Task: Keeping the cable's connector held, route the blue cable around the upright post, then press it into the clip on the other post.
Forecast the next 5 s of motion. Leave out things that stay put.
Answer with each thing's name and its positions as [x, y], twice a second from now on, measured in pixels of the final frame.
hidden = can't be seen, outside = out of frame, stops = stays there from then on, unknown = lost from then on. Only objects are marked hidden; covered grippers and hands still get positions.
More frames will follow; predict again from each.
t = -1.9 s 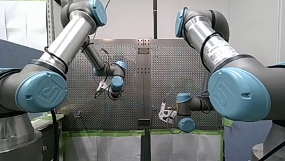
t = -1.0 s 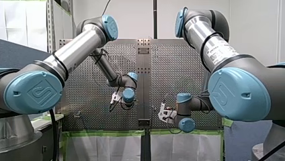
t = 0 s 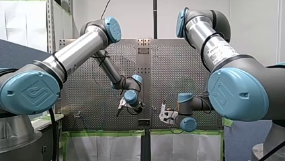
robot's left gripper: [141, 110] [146, 111] [152, 112] [152, 112] [151, 110] [150, 111] [150, 113] [148, 110] [145, 110] stops

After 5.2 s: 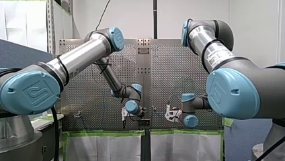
blue cable: [126, 111] [128, 111] [129, 112] [130, 113] [130, 121] [130, 130] [131, 134] stops
robot's left gripper: [143, 113] [143, 110] [143, 110] [142, 112] [139, 111] [139, 111] [144, 113] [146, 114] [146, 114] [147, 119] [151, 112]
robot's right gripper: [176, 112] [179, 110] [184, 110] [186, 108] [189, 105] stops

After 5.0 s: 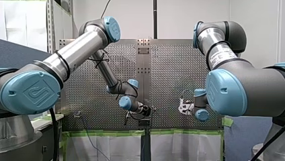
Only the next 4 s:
robot's left gripper: [151, 112] [152, 113] [150, 108] [144, 98] [136, 96] [129, 93] [127, 92] stops

